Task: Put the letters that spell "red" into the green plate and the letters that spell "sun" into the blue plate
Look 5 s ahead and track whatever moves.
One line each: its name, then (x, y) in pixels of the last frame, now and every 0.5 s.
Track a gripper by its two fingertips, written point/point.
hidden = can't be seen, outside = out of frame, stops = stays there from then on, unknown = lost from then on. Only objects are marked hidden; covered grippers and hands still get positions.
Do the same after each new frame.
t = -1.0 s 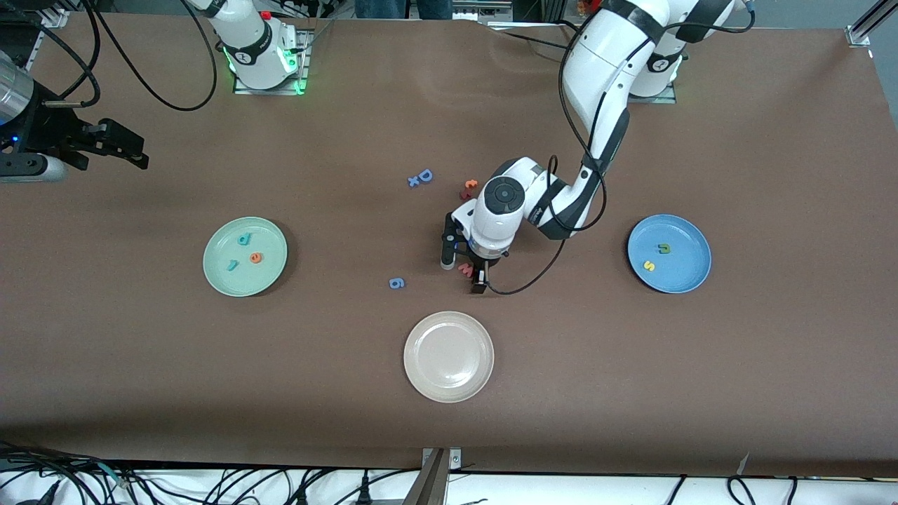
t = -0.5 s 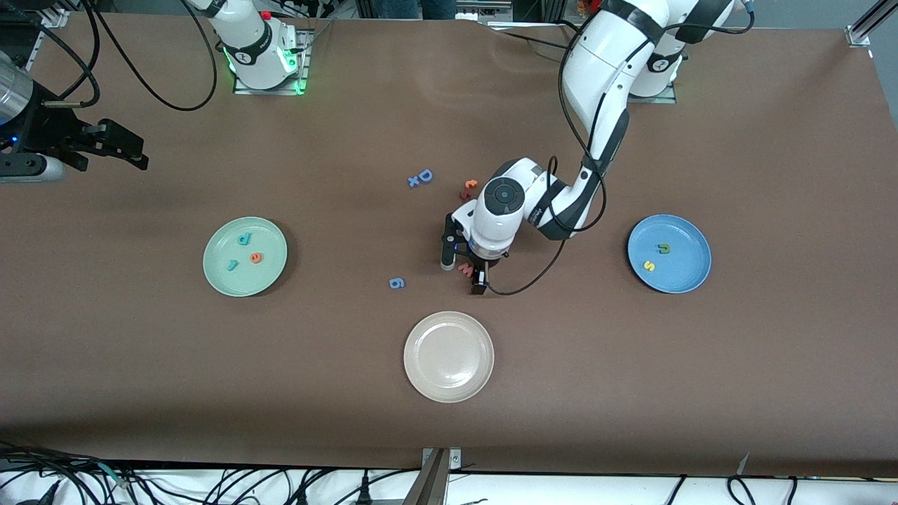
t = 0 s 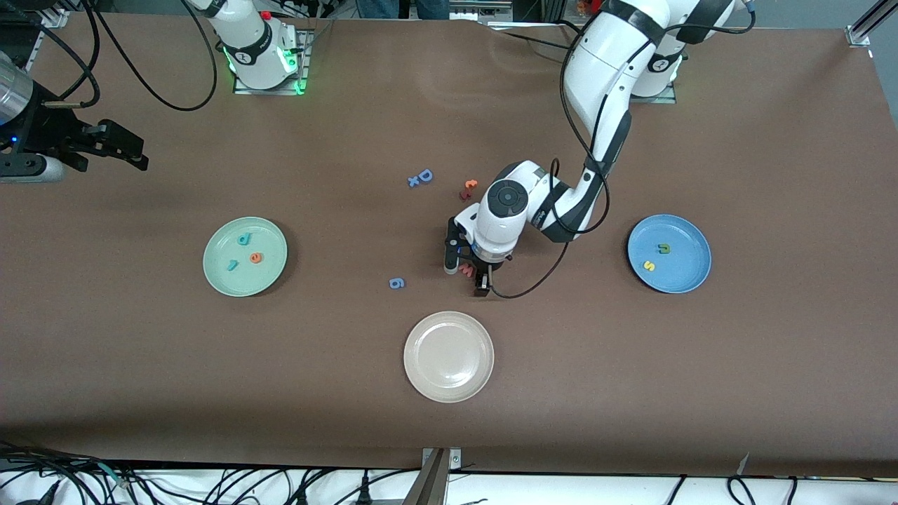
robot's left gripper: (478, 274)/(478, 283) (484, 284)/(484, 289) (520, 296)/(521, 300) (625, 300)/(627, 305) (666, 268)/(669, 271) (657, 258)/(672, 271) (660, 266)/(686, 287) (708, 257)/(749, 284) (722, 236)/(772, 250) (744, 255)/(794, 254) (742, 232)/(794, 234)

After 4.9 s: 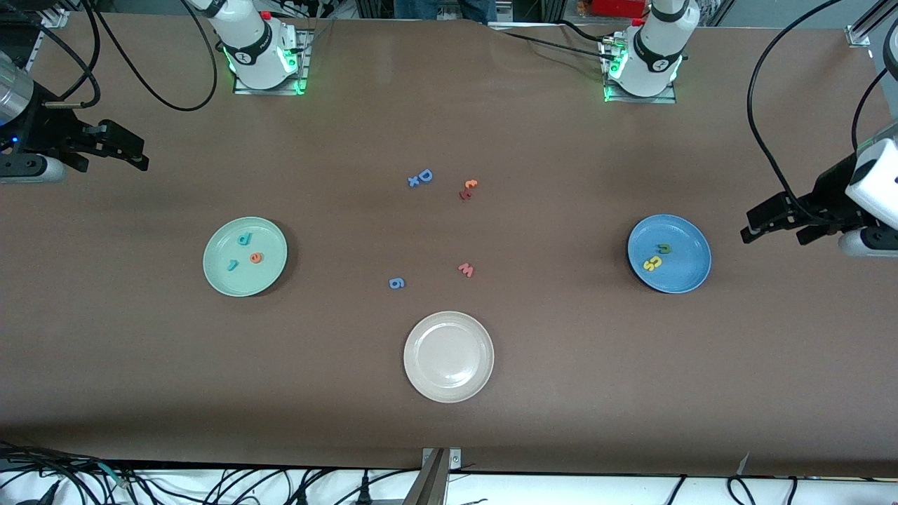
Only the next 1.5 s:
robot's left gripper: (744, 237)/(796, 239) (736, 214)/(791, 216) (732, 213)/(789, 214) (751, 221)/(807, 220)

